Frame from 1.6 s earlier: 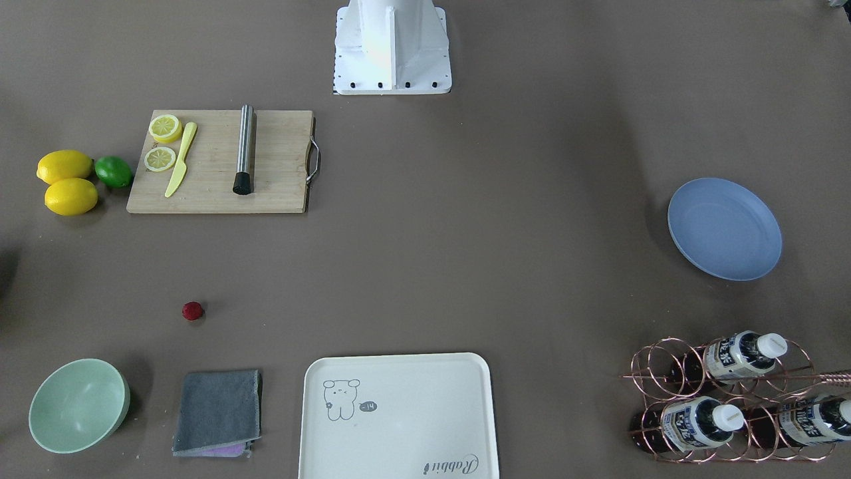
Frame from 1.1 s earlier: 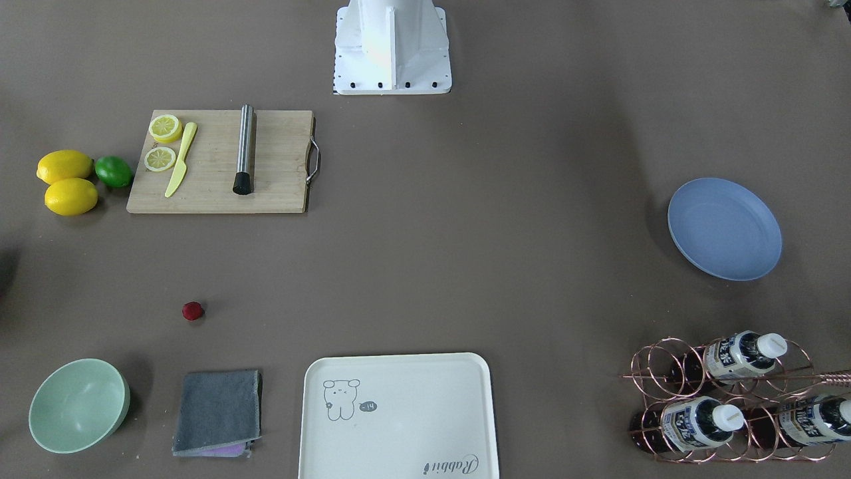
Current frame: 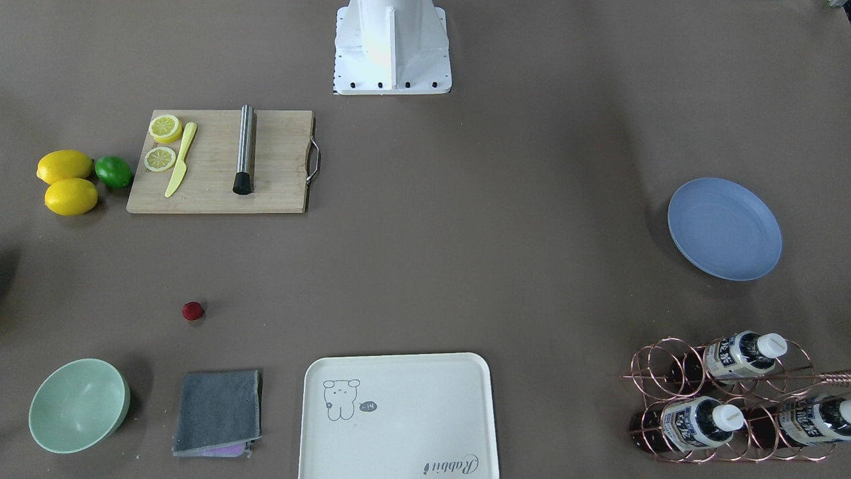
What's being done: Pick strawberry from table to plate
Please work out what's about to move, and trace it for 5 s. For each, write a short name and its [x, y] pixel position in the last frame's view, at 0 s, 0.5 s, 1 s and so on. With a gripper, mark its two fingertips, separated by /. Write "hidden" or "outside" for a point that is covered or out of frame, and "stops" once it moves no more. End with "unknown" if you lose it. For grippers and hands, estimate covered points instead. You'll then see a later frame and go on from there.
blue plate: [725, 229] [725, 229] [725, 229] [725, 229] [725, 229] [724, 229] [718, 228] [674, 227] [619, 226] [540, 233] [441, 245]
robot's left gripper: outside outside outside outside/[847, 230] [830, 247]/[789, 241] [792, 246]/[757, 239] [763, 241]/[755, 239] [740, 237]/[737, 237] [666, 226]/[664, 226] [524, 229]/[522, 229] [468, 235]/[465, 235]
robot's right gripper: outside outside outside outside [44, 221]/outside [67, 222]/[10, 235] [68, 225]/[10, 238] [66, 227]/[8, 240] [67, 227]/[9, 240] [71, 228]/[14, 241] [80, 228]/[23, 241]

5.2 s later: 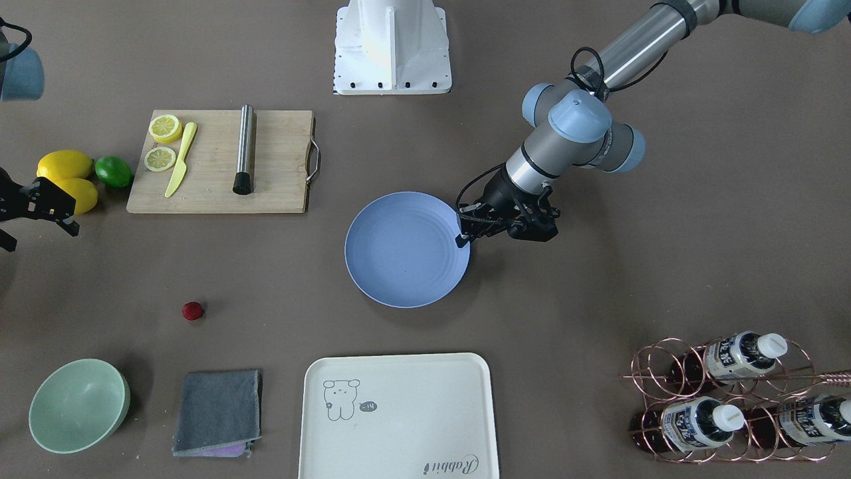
red strawberry: [193, 311] [193, 311] [193, 311] [193, 311] [193, 311] [192, 311] [192, 311] [218, 302] [274, 283] [330, 263] [368, 253]
robot's left gripper: [463, 240]/[461, 240] [478, 245]/[461, 244] [580, 239]/[542, 232] [712, 216]/[673, 204] [739, 209]/[700, 197] [740, 209]/[701, 197] [741, 210]/[702, 197] [741, 210]/[702, 197] [747, 208]/[708, 196] [760, 203]/[721, 193] [777, 195]/[738, 184]
robot's right gripper: [82, 228]/[25, 241] [95, 231]/[38, 245] [139, 246]/[84, 256] [201, 277]/[152, 281] [216, 290]/[170, 293] [220, 302]/[178, 305] [218, 303]/[181, 306] [210, 305]/[193, 306] [259, 293]/[242, 293] [365, 256]/[349, 254] [403, 244]/[387, 241]

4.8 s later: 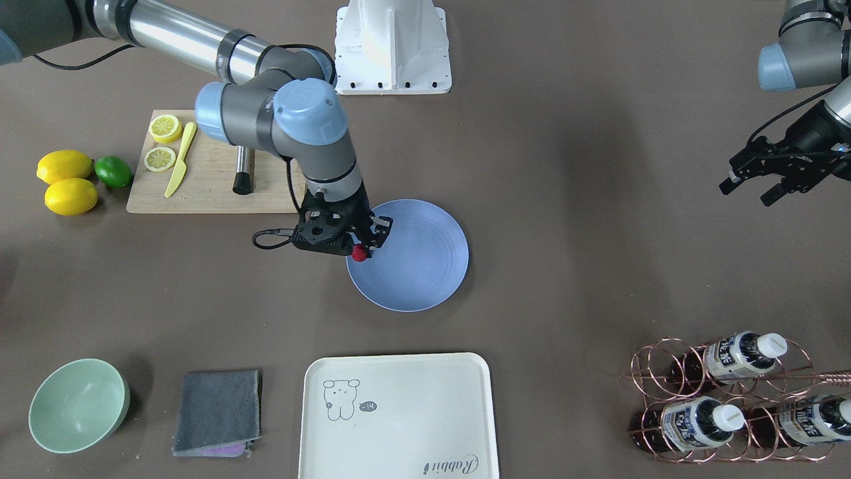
red strawberry: [359, 253] [377, 253] [396, 253] [404, 253] stops
robot's left gripper: [770, 199]/[731, 188] [780, 192]/[741, 181] [780, 191]/[742, 181] [781, 192]/[742, 181] [783, 192]/[745, 182] [850, 186]/[807, 176] outside outside outside outside outside
robot's right gripper: [394, 244]/[378, 241] [407, 246]/[392, 243] [410, 252]/[395, 249] [420, 251]/[388, 246] [417, 257]/[370, 252] [324, 269]/[271, 266] [167, 251]/[102, 254] outside outside outside outside

